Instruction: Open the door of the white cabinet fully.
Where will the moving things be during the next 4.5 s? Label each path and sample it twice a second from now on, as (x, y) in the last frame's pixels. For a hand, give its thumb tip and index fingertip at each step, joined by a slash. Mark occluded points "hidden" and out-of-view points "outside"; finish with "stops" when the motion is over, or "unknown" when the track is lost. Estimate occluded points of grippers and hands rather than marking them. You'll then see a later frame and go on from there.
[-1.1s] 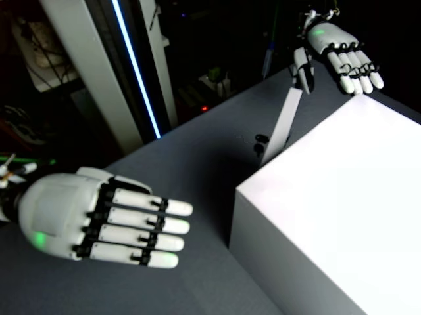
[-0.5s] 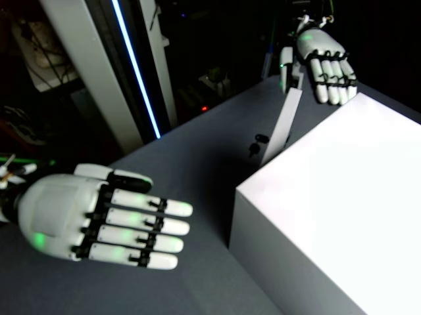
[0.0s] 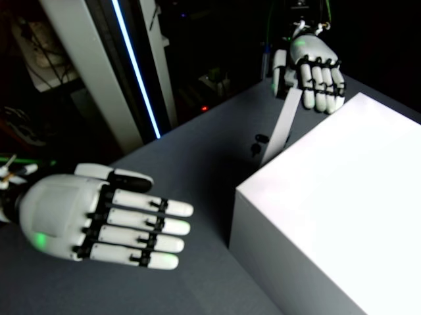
white cabinet door: (272, 152) (265, 151) (255, 151) (241, 152) (230, 155) (219, 160) (208, 164) (203, 167) (199, 169) (195, 171)
right robot hand: (276, 96)/(309, 108) (266, 98)/(293, 113) (255, 103)/(275, 120) (244, 108)/(260, 130) (231, 110)/(246, 136) (219, 115)/(225, 136) (206, 120)/(205, 136) (221, 114)/(226, 130) (243, 106)/(257, 122) (265, 98)/(289, 114)

